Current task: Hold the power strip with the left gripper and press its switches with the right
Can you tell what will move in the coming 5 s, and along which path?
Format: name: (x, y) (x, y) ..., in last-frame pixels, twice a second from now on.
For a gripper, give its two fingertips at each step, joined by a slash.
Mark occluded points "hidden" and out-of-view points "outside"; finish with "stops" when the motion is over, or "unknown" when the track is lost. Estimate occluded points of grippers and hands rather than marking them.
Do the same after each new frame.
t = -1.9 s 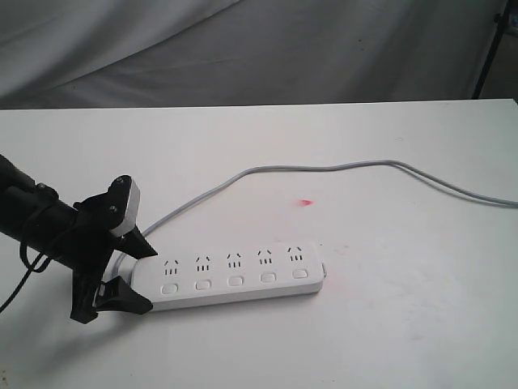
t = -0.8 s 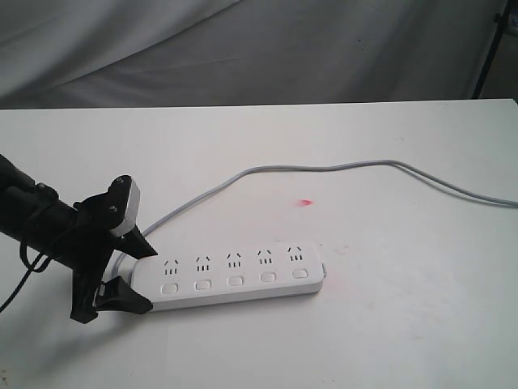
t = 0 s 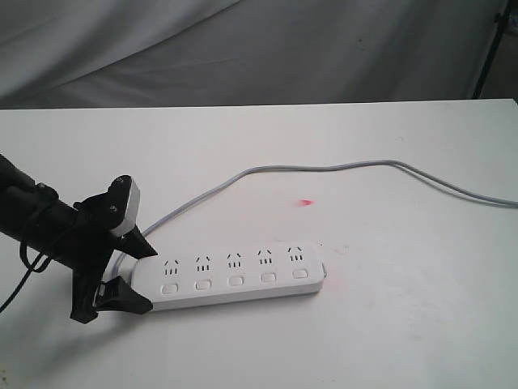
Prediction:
robot's left gripper: (161, 265)/(156, 312) (161, 260)/(155, 315) (159, 231)/(156, 285) (138, 165)/(138, 165) (129, 146)/(129, 147) (109, 115)/(109, 115) outside stops

